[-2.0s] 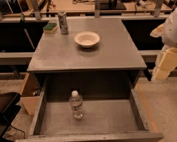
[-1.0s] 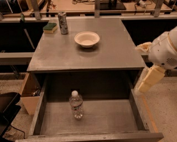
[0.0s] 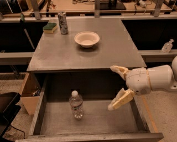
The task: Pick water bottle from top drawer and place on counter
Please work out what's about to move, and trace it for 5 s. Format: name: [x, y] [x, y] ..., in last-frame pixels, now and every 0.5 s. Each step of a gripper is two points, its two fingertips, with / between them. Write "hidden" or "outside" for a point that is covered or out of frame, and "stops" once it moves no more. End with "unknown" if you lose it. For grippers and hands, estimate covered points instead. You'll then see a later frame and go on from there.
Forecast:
white gripper with yellow fingers: [111, 67]/[109, 108] [109, 68]/[108, 109] [102, 74]/[100, 113] [94, 81]/[91, 116] [89, 84]/[85, 116] [83, 83]/[81, 118] [78, 84]/[76, 120] [69, 93]/[68, 115] [66, 97]/[66, 112] [66, 99]/[65, 110] [66, 98]/[65, 108]

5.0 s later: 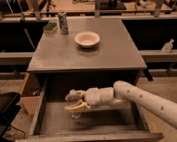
clear plastic water bottle: [75, 104] [78, 92] [83, 73] [89, 53] [96, 37] [102, 26] [103, 25] [117, 21] [124, 24] [128, 30] [129, 34]
white gripper with yellow fingers: [66, 98]/[65, 108] [70, 85]/[68, 95] [74, 64]/[72, 74] [80, 43]/[77, 54] [86, 27]/[83, 37] [91, 16]/[88, 26] [93, 16]/[89, 25] [108, 13]/[104, 20] [117, 16]/[112, 22] [122, 21]/[117, 27] [123, 25]/[118, 30]

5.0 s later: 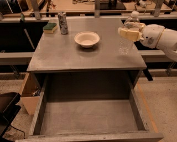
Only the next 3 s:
clear plastic water bottle: [129, 34] [128, 37] [127, 40] stops
white gripper with yellow fingers: [123, 25]/[118, 30] [122, 28]/[118, 33] [121, 31]/[117, 36] [122, 32]/[117, 37] [121, 33]/[117, 38] [122, 32]/[117, 38] [123, 30]/[116, 40]

